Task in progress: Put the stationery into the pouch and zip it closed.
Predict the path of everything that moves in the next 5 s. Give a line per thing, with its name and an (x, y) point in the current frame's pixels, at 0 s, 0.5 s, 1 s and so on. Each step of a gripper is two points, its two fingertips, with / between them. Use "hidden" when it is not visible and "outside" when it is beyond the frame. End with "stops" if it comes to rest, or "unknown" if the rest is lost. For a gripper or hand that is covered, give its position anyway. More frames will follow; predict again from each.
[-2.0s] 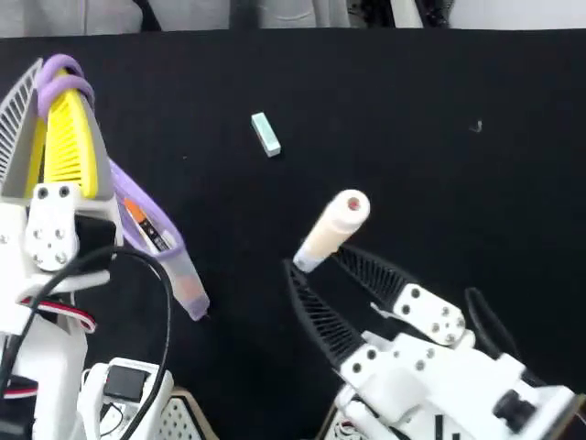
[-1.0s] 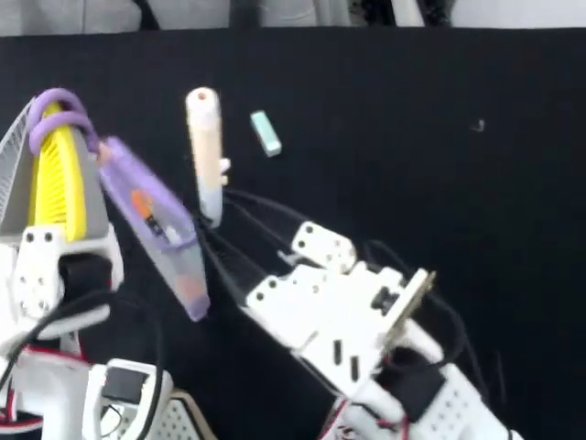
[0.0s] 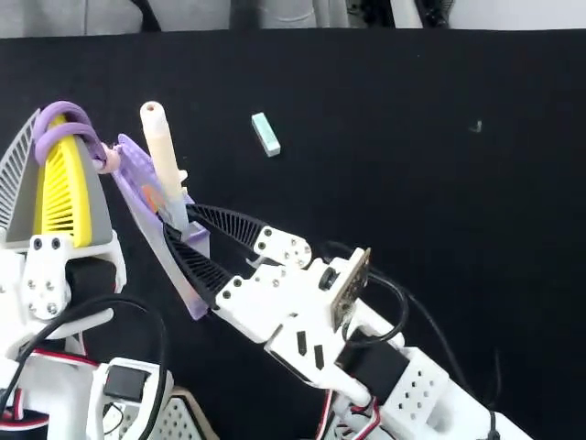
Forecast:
translucent purple zipper pouch: (163, 221) (160, 221) (156, 220) (167, 217) (174, 214) (175, 214) (173, 215) (175, 214) (178, 212) (176, 214) (171, 217)
thick cream pen: (167, 169) (157, 169) (148, 169) (157, 206) (165, 229) (166, 234) (165, 235) (166, 234) (168, 234) (167, 235) (165, 238)
mint eraser: (266, 134) (266, 134) (266, 134) (266, 134) (266, 134) (266, 134) (266, 134) (266, 134) (266, 134) (267, 129) (270, 121)
left gripper: (39, 109)/(58, 113) (40, 109)/(58, 112) (40, 108)/(59, 111) (43, 108)/(61, 111) (30, 114)/(49, 118) (15, 132)/(35, 136) (14, 151)/(33, 155) (16, 153)/(35, 157) (19, 151)/(37, 156) (16, 158)/(35, 162) (16, 165)/(35, 169)
right gripper: (163, 222)/(185, 206) (155, 218)/(178, 195) (146, 213)/(172, 185) (157, 206)/(186, 171) (226, 150)/(263, 121) (271, 115)/(313, 100) (251, 146)/(288, 135) (259, 149)/(289, 136) (261, 145)/(283, 133) (262, 138)/(281, 130) (265, 131)/(283, 123)

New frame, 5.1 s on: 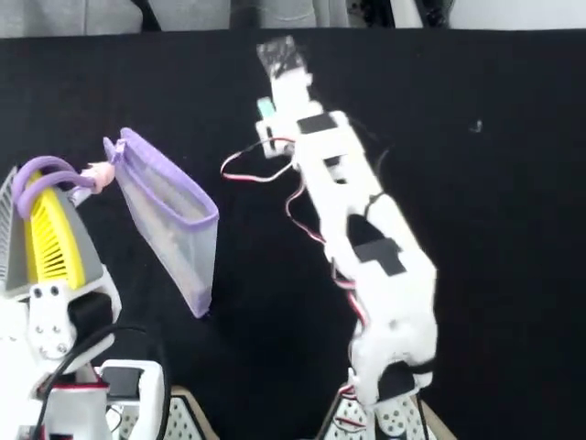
translucent purple zipper pouch: (170, 217) (173, 216) (176, 214) (176, 214) (173, 216) (171, 217) (168, 227) (171, 237) (197, 243) (268, 251) (219, 276)
thick cream pen: (165, 238) (166, 237) (168, 235) (168, 234) (166, 236) (165, 238) hidden hidden hidden hidden (224, 281)
mint eraser: (271, 119) (235, 132) (198, 145) (177, 152) hidden hidden (176, 238) (177, 240) (179, 241) hidden hidden
orange and black pen: hidden hidden hidden hidden hidden hidden (168, 244) (170, 244) (172, 244) hidden (233, 284)
left gripper: (16, 167)/(35, 170) (19, 165)/(38, 169) (21, 163)/(40, 168) (23, 162)/(42, 168) (24, 162)/(43, 168) (14, 164)/(33, 168) (55, 119)/(74, 126) (100, 96)/(120, 105) (155, 104)/(173, 114) (268, 100)/(283, 112) (151, 124)/(164, 142)
right gripper: (266, 129)/(284, 122) (230, 148)/(249, 136) (195, 167)/(215, 151) (170, 183)/(192, 160) (160, 194)/(186, 162) (177, 199)/(206, 154) (273, 159)/(320, 113) (339, 96)/(397, 60) (373, 37)/(430, 15) (438, 2)/(496, 0) (414, 35)/(469, 18)

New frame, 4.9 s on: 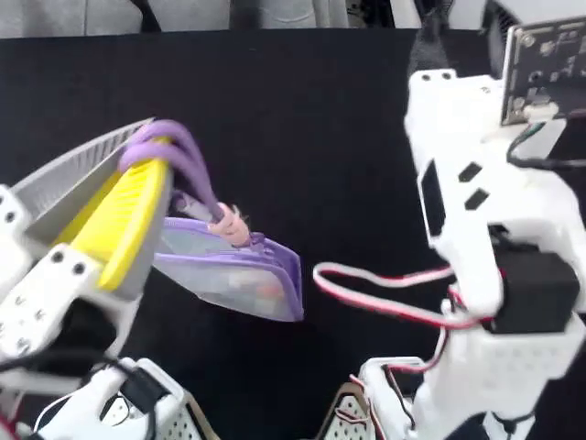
translucent purple zipper pouch: (224, 267) (197, 312) (207, 304) (234, 281) (234, 278) (239, 277) (243, 277) (266, 272) (296, 273) (306, 279) (309, 285)
left gripper: (154, 119)/(167, 137) (141, 142)/(152, 161) (146, 118)/(158, 138) (178, 34)/(190, 54) (169, 23)/(180, 45) (160, 23)/(172, 45) (152, 24)/(163, 45) (110, 45)/(121, 56) (50, 63)/(60, 62) (19, 69)/(25, 68) (0, 87)/(0, 87)
right gripper: (434, 9)/(485, 0) (336, 137)/(406, 90) (310, 260)/(366, 190) (266, 275)/(308, 214) (252, 281)/(290, 225) (251, 282)/(283, 239) (250, 283)/(276, 254) (271, 275)/(290, 258) (306, 284)/(323, 266) (323, 298)/(341, 276) (337, 301)/(353, 279)

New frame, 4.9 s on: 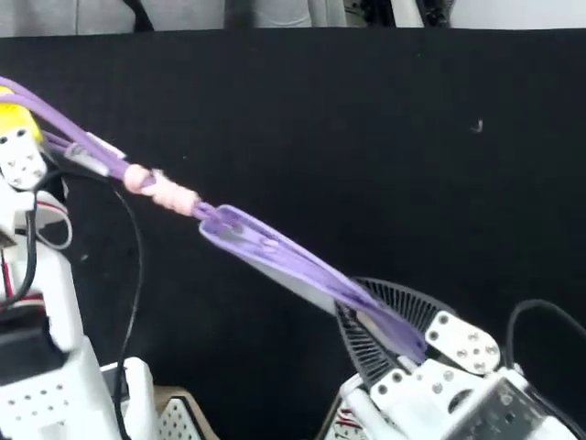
translucent purple zipper pouch: (309, 284) (308, 287) (301, 280) (287, 230) (242, 185) (225, 171) (236, 175) (244, 210) (217, 243) (213, 247) (213, 247)
mint eraser: hidden hidden (316, 293) (314, 265) hidden hidden hidden hidden (236, 219) stops
left gripper: (0, 81)/(0, 81) (0, 112)/(0, 114) (0, 142)/(0, 142) (22, 128)/(59, 121) (81, 145)/(134, 146) (90, 172)/(144, 175) (48, 190)/(87, 186) (41, 200)/(53, 195) (73, 206)/(85, 202) (73, 206)/(84, 202) (74, 224)/(84, 222)
right gripper: (336, 301)/(352, 279) (340, 301)/(357, 280) (332, 285)/(351, 266) (307, 231)/(328, 215) (236, 167)/(252, 151) (195, 133)/(211, 120) (197, 126)/(216, 113) (230, 121)/(255, 107) (273, 63)/(301, 51) (339, 82)/(356, 74) (364, 127)/(377, 123)

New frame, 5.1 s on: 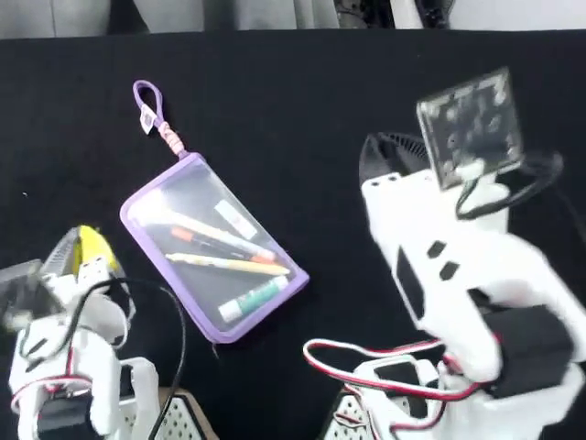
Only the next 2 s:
left gripper: (74, 228)/(84, 226) (119, 257)/(129, 255) (117, 280)/(127, 278) stops
right gripper: (369, 136)/(381, 133) (387, 185)/(398, 183) (378, 245)/(389, 243) (381, 278)/(392, 276) (385, 281)/(396, 280)

